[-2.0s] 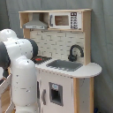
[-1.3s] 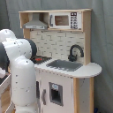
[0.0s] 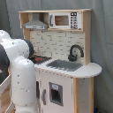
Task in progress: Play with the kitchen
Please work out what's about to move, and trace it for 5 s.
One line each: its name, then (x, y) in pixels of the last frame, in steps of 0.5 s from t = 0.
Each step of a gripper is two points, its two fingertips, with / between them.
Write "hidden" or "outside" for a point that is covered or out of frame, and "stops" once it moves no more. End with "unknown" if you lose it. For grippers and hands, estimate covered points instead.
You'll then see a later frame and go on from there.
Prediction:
white robot gripper: (3, 64)/(12, 71) (3, 65)/(13, 71) (4, 65)/(14, 72) (6, 67)/(15, 74) (7, 69)/(15, 77) (9, 70)/(16, 79) (12, 70)/(19, 79) (15, 71)/(22, 80) (16, 72)/(23, 81) (18, 71)/(26, 80) (21, 71)/(28, 80)

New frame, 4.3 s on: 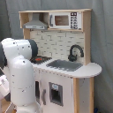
white robot gripper: (18, 72)/(25, 81) (20, 71)/(27, 80) (23, 70)/(30, 79) (25, 70)/(33, 79) (27, 69)/(34, 79) (28, 69)/(35, 78) (29, 70)/(35, 78) (30, 71)/(33, 76) (29, 71)/(33, 75) (29, 72)/(33, 75) (29, 72)/(33, 74)

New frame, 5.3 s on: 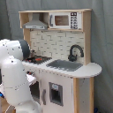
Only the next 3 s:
white robot gripper: (29, 73)/(33, 74) (28, 73)/(33, 74) (28, 73)/(33, 73) (28, 73)/(33, 74) (28, 73)/(34, 76) (25, 73)/(33, 78) (19, 73)/(26, 78)

